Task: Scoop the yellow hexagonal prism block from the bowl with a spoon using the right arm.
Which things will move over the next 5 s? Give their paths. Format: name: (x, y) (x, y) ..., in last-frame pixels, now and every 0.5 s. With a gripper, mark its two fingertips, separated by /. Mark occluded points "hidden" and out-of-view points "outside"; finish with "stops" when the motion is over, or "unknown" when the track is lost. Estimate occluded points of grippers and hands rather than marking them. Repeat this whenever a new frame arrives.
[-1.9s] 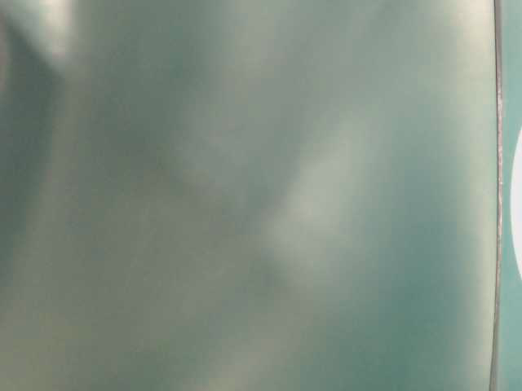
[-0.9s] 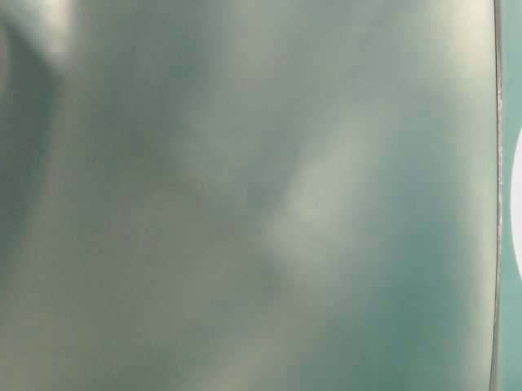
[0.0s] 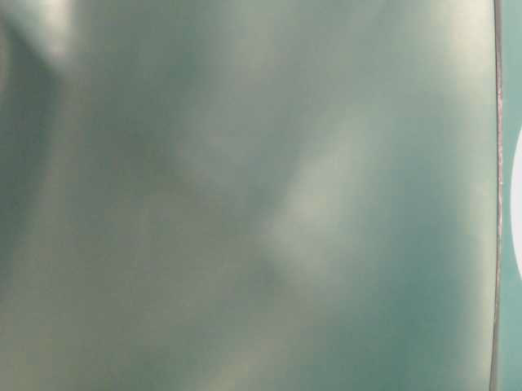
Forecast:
red plastic spoon: hidden hidden hidden hidden (491, 49) (493, 65) (494, 84) (504, 99) hidden hidden hidden

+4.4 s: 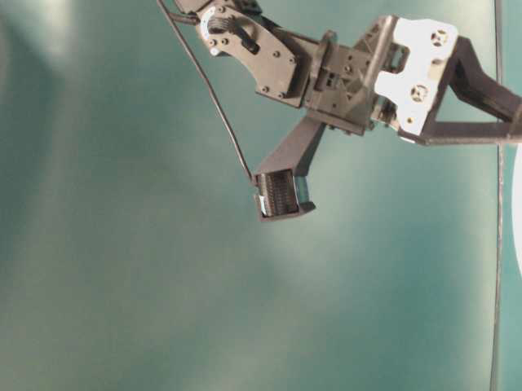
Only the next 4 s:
red plastic spoon: hidden hidden (517, 132) (515, 139) (509, 169) (472, 185) (394, 151) (341, 125) (315, 121)
yellow hexagonal block: hidden hidden hidden hidden hidden (471, 250) (410, 218) (350, 192) (319, 186)
black robot gripper: outside outside outside outside (510, 192)/(511, 187) (464, 178)/(466, 172) (377, 133)/(382, 127) (325, 106)/(330, 100) (299, 100)/(304, 95)

